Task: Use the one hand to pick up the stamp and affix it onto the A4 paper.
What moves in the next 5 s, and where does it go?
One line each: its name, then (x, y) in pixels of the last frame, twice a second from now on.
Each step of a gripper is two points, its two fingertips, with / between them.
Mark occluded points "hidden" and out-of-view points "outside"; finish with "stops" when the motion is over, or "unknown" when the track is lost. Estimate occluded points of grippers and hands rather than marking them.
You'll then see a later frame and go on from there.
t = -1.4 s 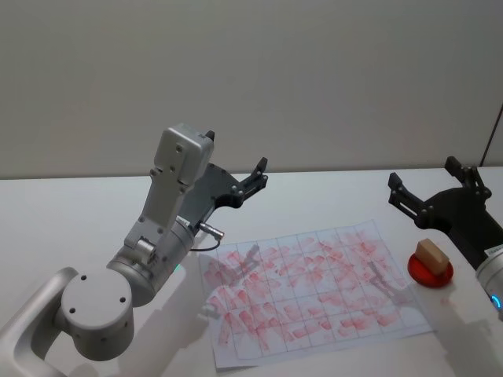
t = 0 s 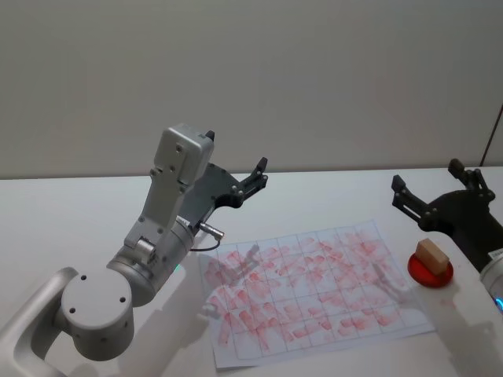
wooden block stamp: (431, 257) (431, 257) (431, 257) (431, 257) (431, 257) (430, 257) (424, 254) (413, 246) (396, 237) (361, 245) (353, 269)
robot's right gripper: (397, 183)/(450, 167) (428, 217)/(482, 204) (429, 248)/(479, 235) (419, 264)/(466, 250) (412, 267)/(456, 253) (418, 265)/(444, 256) (426, 263)/(436, 260) (422, 259)/(432, 255) (396, 243)/(405, 238) (362, 250)/(369, 243) (353, 281)/(360, 273)

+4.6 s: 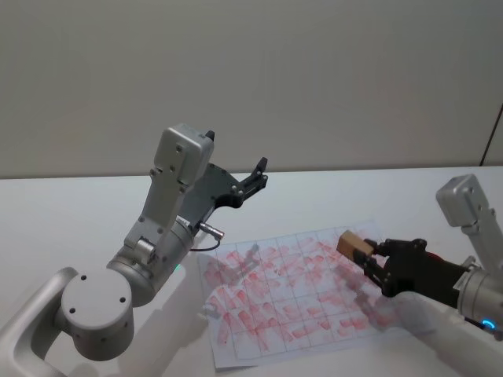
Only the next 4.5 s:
wooden block stamp: (354, 248) (352, 274) (352, 283) (350, 284) (349, 267) (361, 238) (401, 227) (439, 243) (437, 254) (434, 262)
robot's right gripper: (357, 256)/(364, 249) (354, 284)/(360, 276) (357, 292)/(364, 284) (353, 294)/(359, 287) (350, 281)/(357, 273) (364, 247)/(371, 238) (407, 237)/(416, 230) (439, 253)/(449, 247) (437, 263)/(446, 258) (430, 268)/(447, 259)

